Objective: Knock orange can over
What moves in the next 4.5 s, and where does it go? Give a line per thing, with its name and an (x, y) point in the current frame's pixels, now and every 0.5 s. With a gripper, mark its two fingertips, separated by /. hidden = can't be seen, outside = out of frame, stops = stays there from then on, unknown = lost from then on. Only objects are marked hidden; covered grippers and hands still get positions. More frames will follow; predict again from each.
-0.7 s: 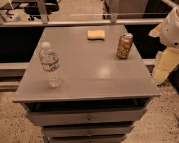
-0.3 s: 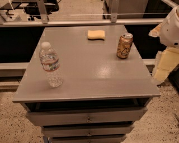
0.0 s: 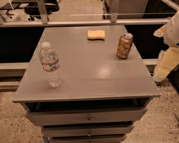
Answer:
orange soda can: (125, 46) (125, 46) (125, 46) (125, 46) (125, 46) (124, 46) (111, 48) (98, 51) (96, 53) (96, 53)
robot gripper: (156, 79)/(155, 34) (153, 70)/(159, 32) (145, 64)/(156, 33) (135, 61)/(148, 36) (126, 61)/(140, 40) (119, 59)/(130, 39) (110, 58)/(120, 38) (104, 58)/(113, 36) (105, 56)/(114, 34) (114, 54)/(124, 31)

